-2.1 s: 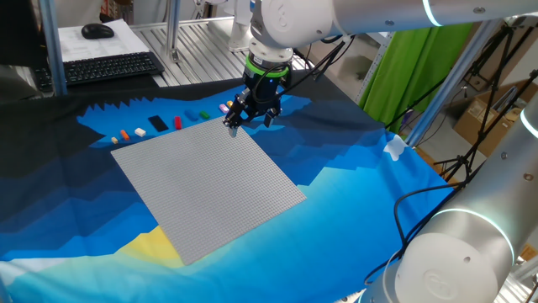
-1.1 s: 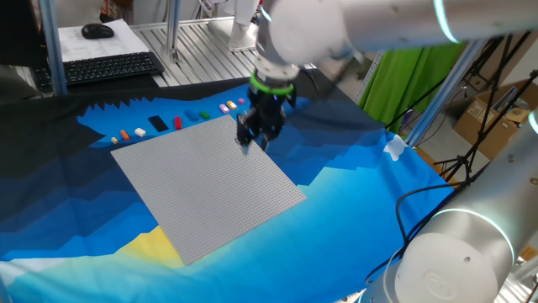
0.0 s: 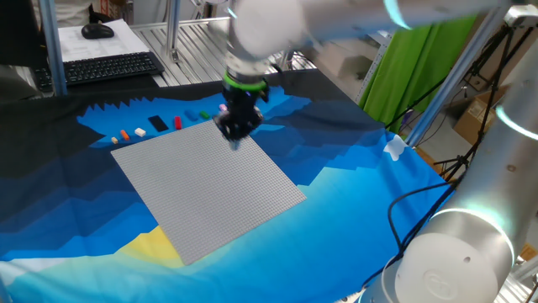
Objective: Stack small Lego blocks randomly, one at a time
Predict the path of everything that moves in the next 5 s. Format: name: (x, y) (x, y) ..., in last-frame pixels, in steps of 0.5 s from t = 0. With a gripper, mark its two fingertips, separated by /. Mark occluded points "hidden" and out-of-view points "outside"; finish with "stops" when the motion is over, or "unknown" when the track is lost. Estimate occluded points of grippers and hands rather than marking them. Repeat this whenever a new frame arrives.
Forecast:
gripper: (231, 145)/(231, 145) (224, 128)/(224, 128) (222, 120)/(222, 120) (220, 119)/(220, 119) (221, 120)/(221, 120) (222, 120)/(222, 120) (212, 115)/(220, 113) (201, 107)/(214, 103) (198, 99)/(210, 95) (196, 96)/(207, 92) (195, 98)/(203, 96)

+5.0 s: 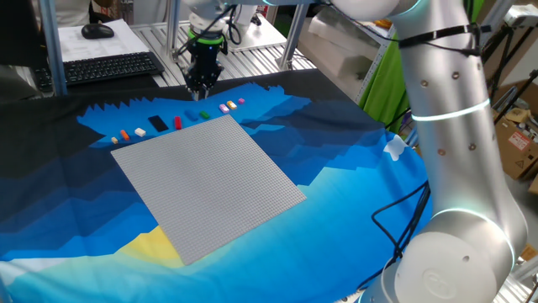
gripper: (195, 98)/(202, 96) (197, 97)/(203, 96) (195, 96)/(201, 94) (193, 99)/(201, 96) (187, 104)/(198, 100) (185, 108)/(195, 104) (186, 112)/(196, 108) (187, 112)/(193, 110) (188, 113)/(193, 111) (190, 111)/(193, 109) (193, 121)/(196, 120)

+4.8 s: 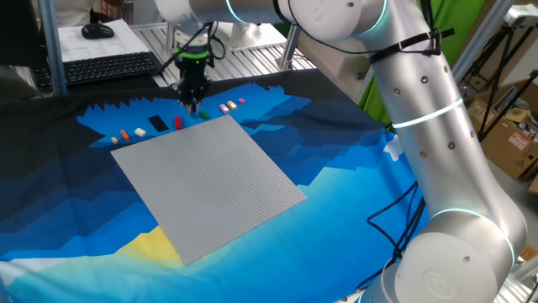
blue Lego brick: (192, 112) (196, 125) (199, 134) (199, 138) stops
gripper: (189, 113)/(193, 112) (196, 127)/(200, 125) (197, 136)/(201, 135) (199, 137)/(203, 136) (197, 137)/(201, 136) stops

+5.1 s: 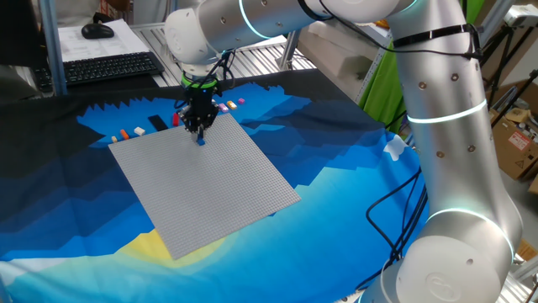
gripper: (194, 138)/(203, 134) (194, 138)/(203, 135) (194, 138)/(203, 135) (195, 137)/(202, 135) (196, 134)/(202, 132) (196, 134)/(202, 132) (196, 134)/(202, 132) (196, 134)/(202, 132) (198, 134)/(202, 133) stops

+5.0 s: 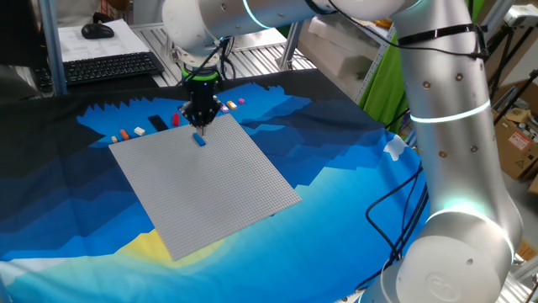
gripper: (201, 133)/(201, 133) (201, 135)/(201, 135) (200, 132)/(200, 132) (193, 123)/(201, 120) (194, 117)/(206, 114) (196, 114)/(207, 110) (199, 112)/(208, 109) (202, 113)/(207, 111) (201, 113)/(206, 111) (202, 113)/(206, 112) (202, 120)/(206, 119)

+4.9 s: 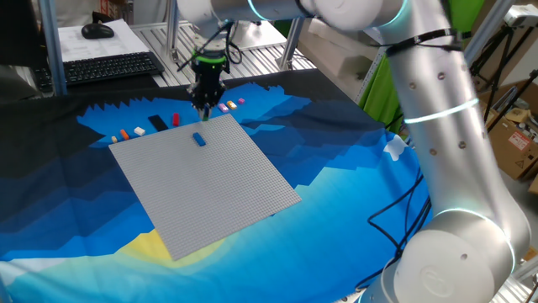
green Lego brick: (204, 117) (203, 127) (203, 136) stops
gripper: (201, 117)/(205, 116) (201, 127)/(204, 126) (201, 136)/(205, 135) stops

